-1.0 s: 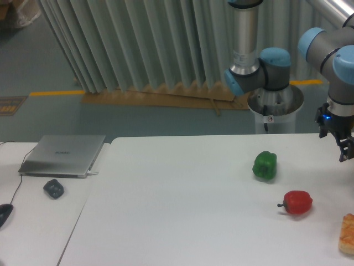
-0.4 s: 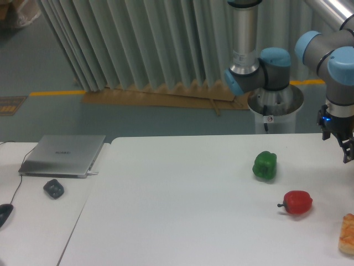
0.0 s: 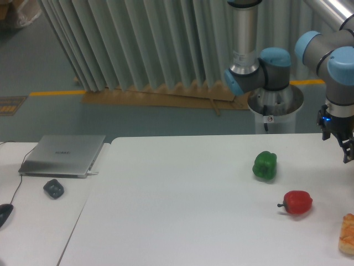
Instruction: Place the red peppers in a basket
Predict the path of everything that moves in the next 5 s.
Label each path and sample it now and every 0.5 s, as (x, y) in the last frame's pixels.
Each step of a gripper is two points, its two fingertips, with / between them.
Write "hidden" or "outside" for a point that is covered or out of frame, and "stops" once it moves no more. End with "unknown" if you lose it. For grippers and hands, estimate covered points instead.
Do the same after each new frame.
red bell pepper: (297, 202) (297, 202) (297, 202) (297, 202) (297, 202) (297, 202) (297, 203) (297, 202) (300, 197) (340, 179) hidden
robot gripper: (325, 139)/(346, 162) (325, 139)/(346, 162) (320, 155)/(350, 172) (291, 181)/(315, 202) (293, 178)/(314, 200) (292, 186)/(314, 209) (289, 192)/(309, 213) (291, 194)/(307, 210) (294, 188)/(310, 204) (331, 170)/(352, 184) outside

